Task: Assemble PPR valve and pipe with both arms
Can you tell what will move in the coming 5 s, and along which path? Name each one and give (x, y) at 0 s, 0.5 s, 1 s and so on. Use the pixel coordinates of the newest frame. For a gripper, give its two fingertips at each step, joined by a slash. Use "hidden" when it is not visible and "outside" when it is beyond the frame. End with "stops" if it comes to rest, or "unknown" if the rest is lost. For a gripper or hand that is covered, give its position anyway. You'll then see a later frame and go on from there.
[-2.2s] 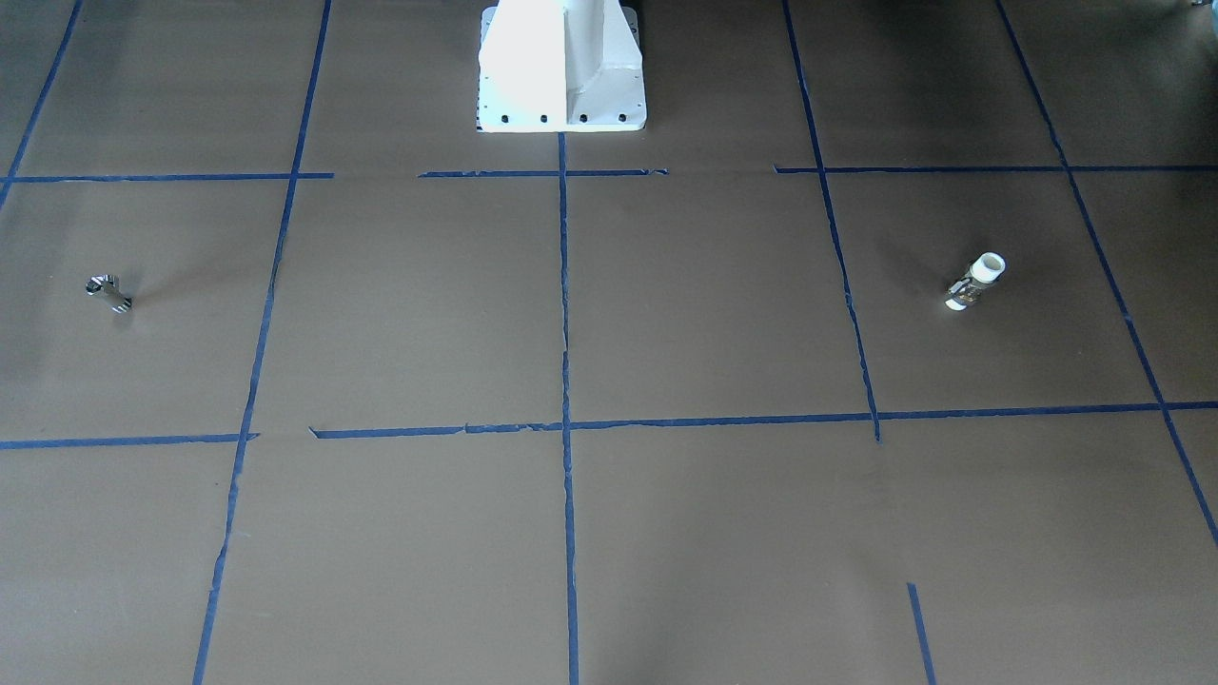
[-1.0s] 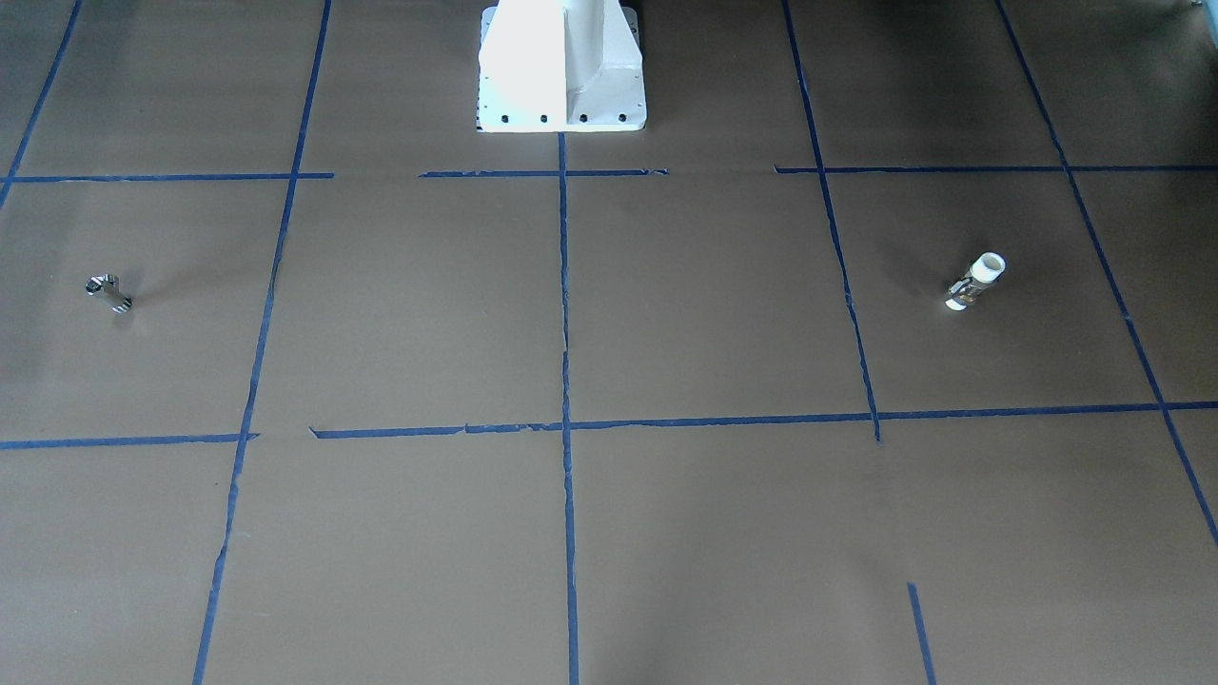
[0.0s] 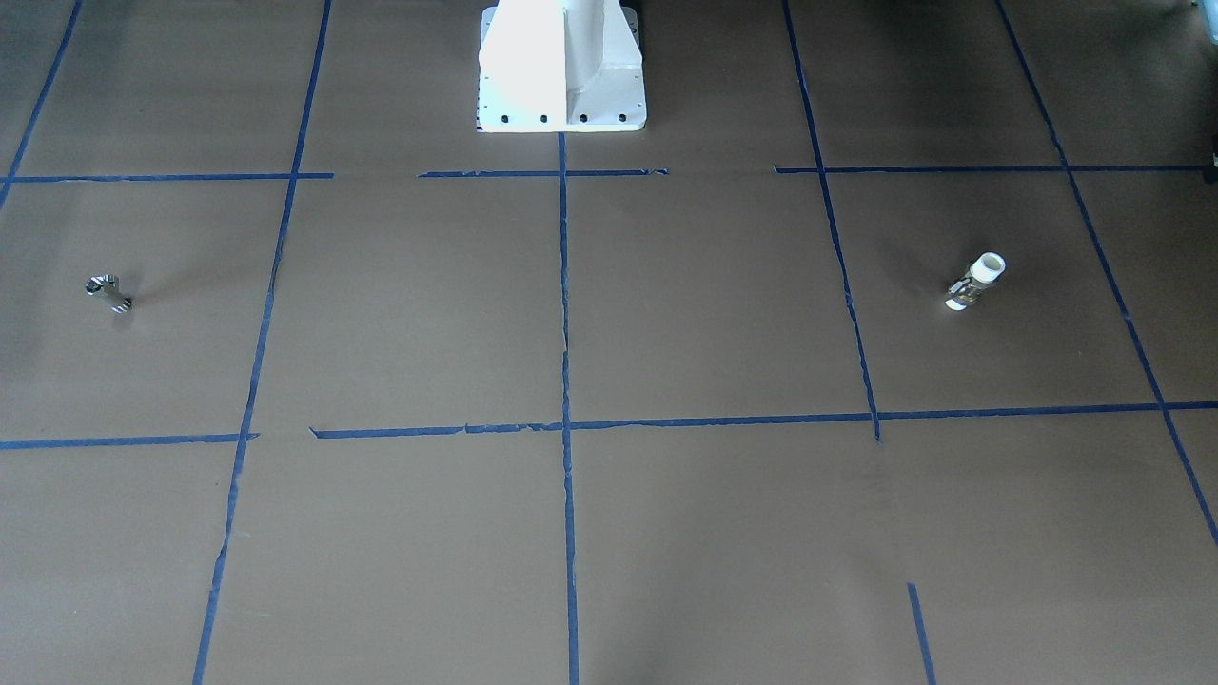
white PPR valve: (974, 282) (974, 282) (974, 282) (974, 282) (974, 282) (974, 282) (974, 282) (971, 282) (968, 282) (936, 284) (856, 282)
robot's left gripper: outside/(1209, 177) outside/(1162, 193) (1146, 229)/(1079, 211) (1049, 249)/(986, 236) (1024, 263)/(961, 251) (1018, 269)/(954, 257) (1005, 273)/(955, 263) (998, 272)/(959, 263) (993, 271)/(967, 266) (981, 266)/(956, 260) (879, 269)/(853, 265)

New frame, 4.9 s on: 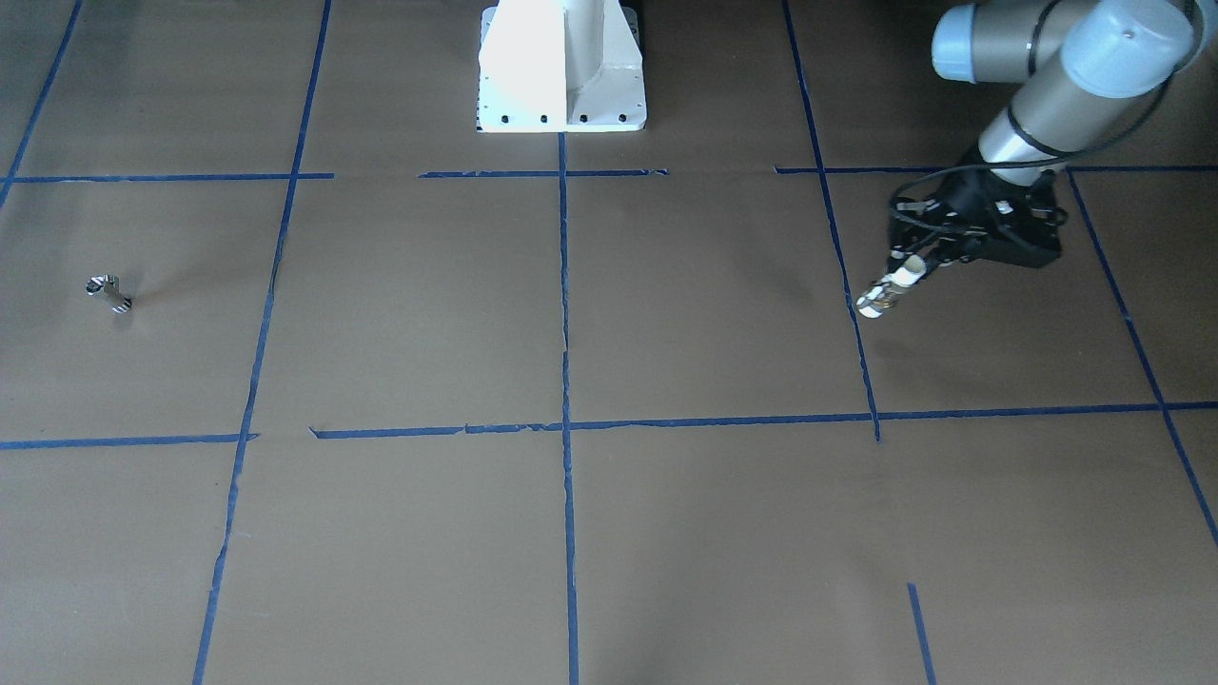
white PPR valve: (891, 287) (717, 259) (616, 263) (554, 285) stops
robot's left gripper: (915, 272)/(889, 267) (731, 242)/(704, 240) (601, 253)/(574, 253) (569, 271)/(544, 272) (576, 271)/(550, 273) (579, 271)/(554, 273) (580, 269)/(554, 271) (577, 267)/(551, 269) (578, 267)/(553, 269) (589, 262)/(538, 266) (593, 246)/(527, 249)

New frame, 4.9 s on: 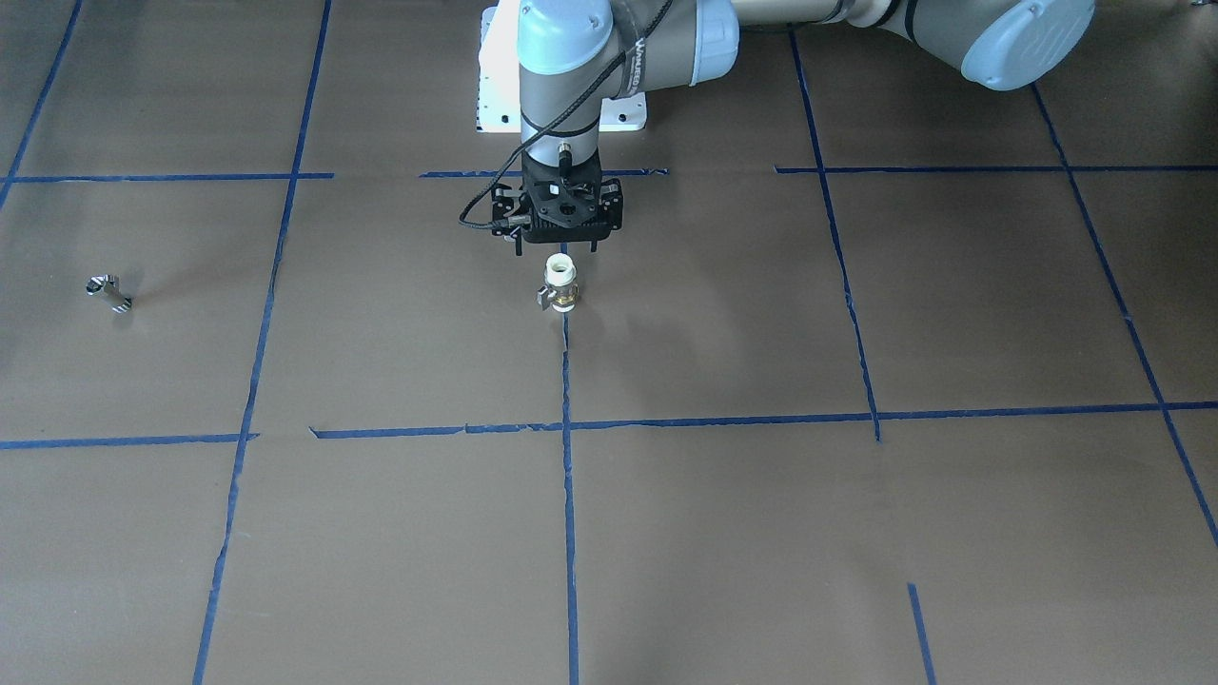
small metal pipe fitting: (109, 293) (109, 293) (109, 293) (109, 293) (109, 293) (109, 293) (111, 292) (144, 288) (278, 277) (420, 274) (535, 270)
robot's left gripper: (592, 250)/(525, 254) (638, 227)/(572, 228) (679, 209)/(613, 209) (695, 202)/(631, 202) (696, 202)/(631, 201) (697, 202)/(631, 202) (697, 202)/(631, 202) (696, 199)/(630, 199) (708, 188)/(642, 186) (716, 187)/(650, 186) (717, 189)/(651, 188)
robot's right gripper: outside outside (92, 252)/(16, 264) (134, 275)/(61, 284) (137, 279)/(67, 287) (134, 283)/(76, 289) (120, 287)/(97, 289) (136, 278)/(114, 281) (314, 264)/(293, 264) (480, 269)/(459, 265) (550, 266)/(529, 261)

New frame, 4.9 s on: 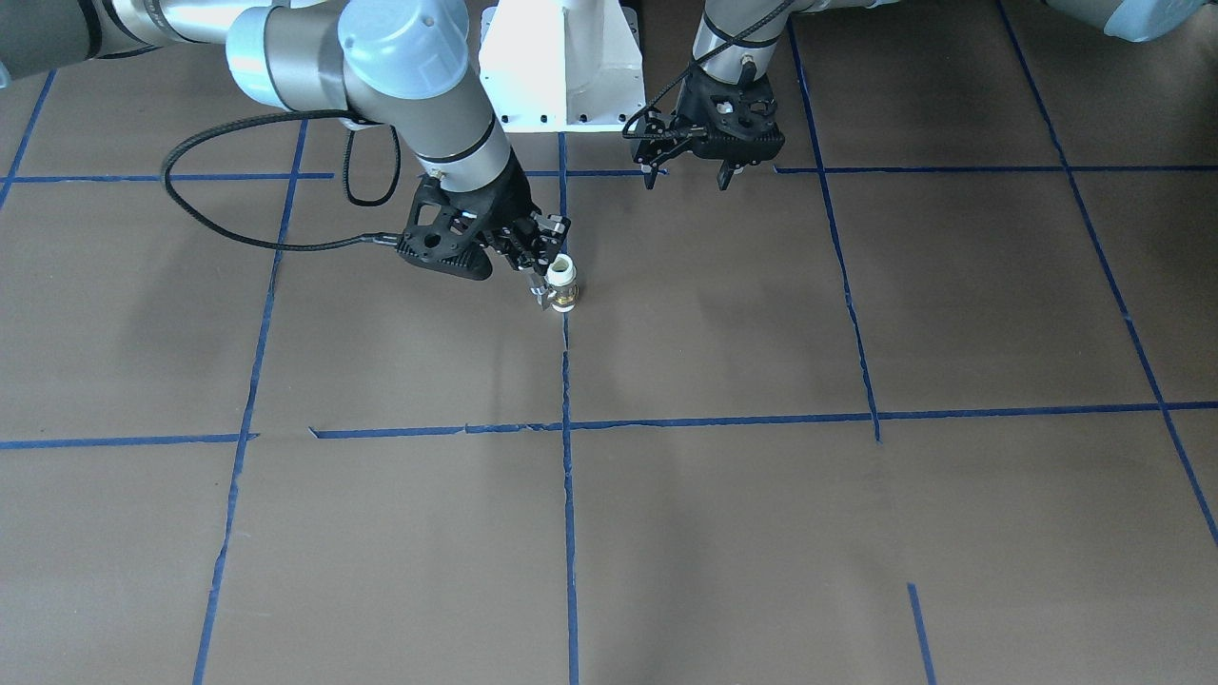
small metal pipe fitting: (533, 272) (544, 261) (555, 250) stops
robot's left gripper: (718, 189)/(651, 188) (717, 189)/(651, 189) (718, 189)/(651, 189) (718, 189)/(651, 189) (717, 189)/(651, 189) (717, 189)/(651, 189) (717, 188)/(651, 187) (718, 187)/(652, 187) (743, 192)/(676, 190) (838, 197)/(768, 194) (991, 200)/(917, 190)
robot's right gripper: (542, 270)/(521, 265) (564, 254)/(543, 250) (569, 247)/(548, 242) (569, 244)/(549, 240) (568, 245)/(548, 240) (566, 246)/(546, 241) (575, 245)/(537, 237) (582, 240)/(527, 228) (488, 229)/(422, 217) (298, 234)/(227, 231) (80, 242)/outside

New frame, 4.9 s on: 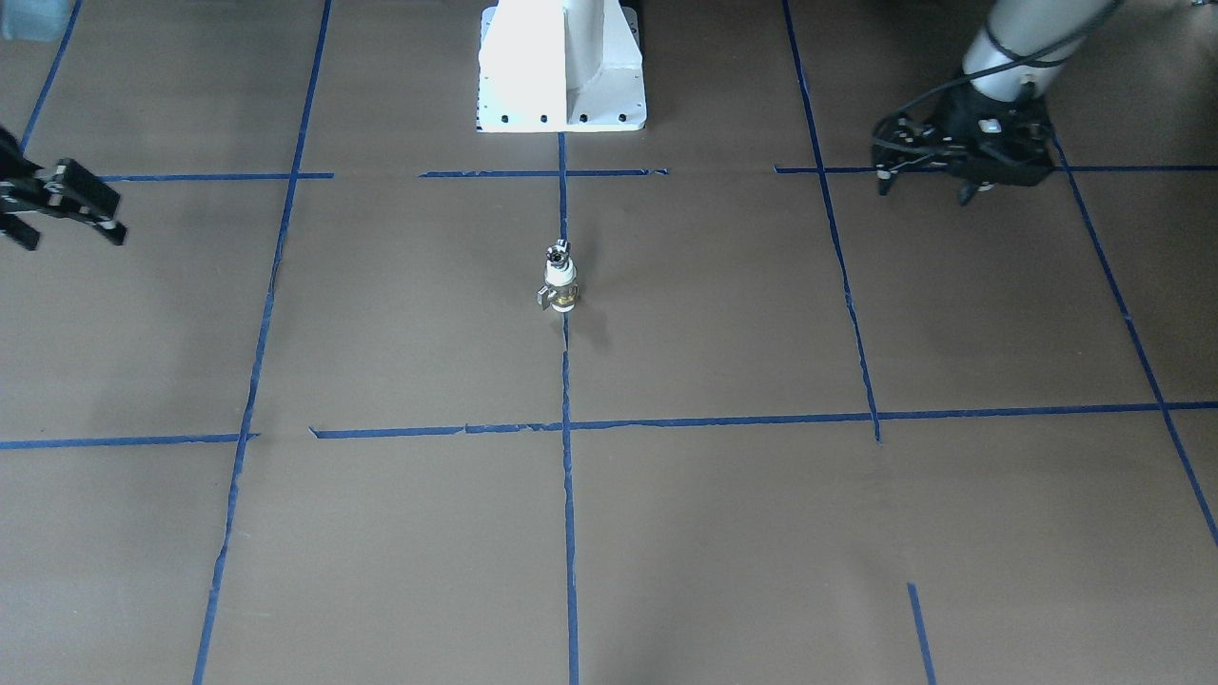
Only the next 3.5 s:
robot's left gripper: (957, 201)/(883, 192) (1127, 204)/(1051, 185) outside/(1216, 201) outside outside stops
robot's right gripper: (123, 241)/(43, 246) outside outside outside outside outside outside outside

